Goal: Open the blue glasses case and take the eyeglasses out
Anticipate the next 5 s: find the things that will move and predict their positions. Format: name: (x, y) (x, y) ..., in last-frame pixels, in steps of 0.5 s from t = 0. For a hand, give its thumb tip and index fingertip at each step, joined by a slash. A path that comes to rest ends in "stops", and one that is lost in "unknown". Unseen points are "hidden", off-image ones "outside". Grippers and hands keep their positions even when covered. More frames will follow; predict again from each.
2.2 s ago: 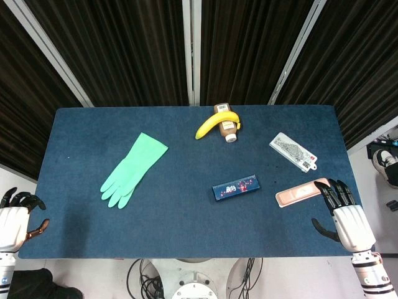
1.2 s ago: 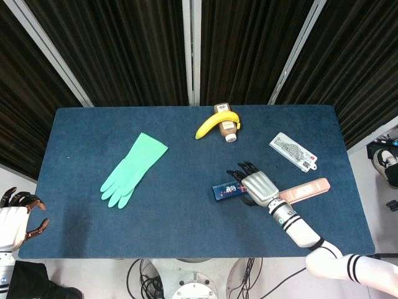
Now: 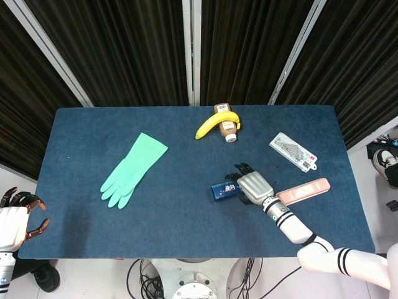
blue glasses case: (235, 188) (234, 188) (231, 181) (228, 181) (212, 184) (203, 187) (210, 190) (225, 199) (225, 204) (216, 194) (218, 196)
thin-framed eyeglasses: hidden hidden (234, 189) (231, 189) (210, 192) hidden hidden (216, 192) (220, 194) (210, 186) (213, 187)
right robot hand: (238, 194)/(226, 178) (234, 187)/(222, 175) (233, 177)/(220, 151) (251, 183)/(237, 151) (225, 201)/(203, 173) (194, 204)/(171, 184) (192, 192)/(172, 177) (219, 186)/(201, 166) (223, 191)/(203, 165) (207, 182)/(191, 157) (216, 182)/(201, 159)

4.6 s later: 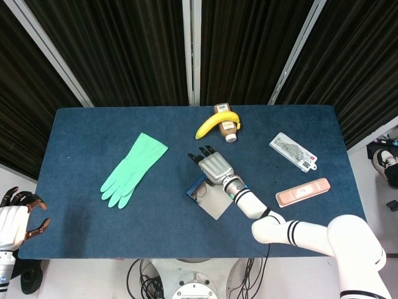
blue glasses case: (214, 192) (220, 197) (220, 198) (221, 199) (222, 199) (223, 194) (218, 183) (218, 175) stops
thin-framed eyeglasses: (207, 184) (214, 188) (215, 189) (216, 189) (217, 189) (218, 184) (214, 176) (224, 189) (226, 193) stops
right robot hand: (205, 180)/(188, 155) (219, 182)/(205, 160) (219, 184)/(207, 167) (218, 185)/(209, 173) (218, 184)/(211, 173) (218, 180)/(210, 169) (215, 174)/(206, 161) (217, 171)/(208, 155) (213, 176)/(200, 151) (225, 192)/(219, 185) (225, 194)/(220, 188)

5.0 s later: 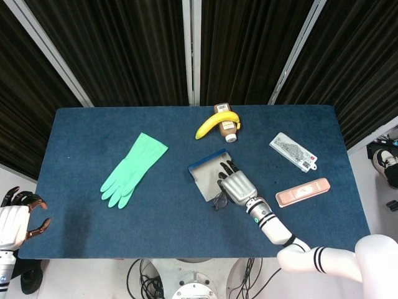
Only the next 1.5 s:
thin-framed eyeglasses: (228, 195) (200, 216) (198, 218) (197, 219)
right robot hand: (225, 194)/(220, 188) (199, 214)/(192, 207) (249, 208)/(243, 186) (290, 203)/(283, 169)

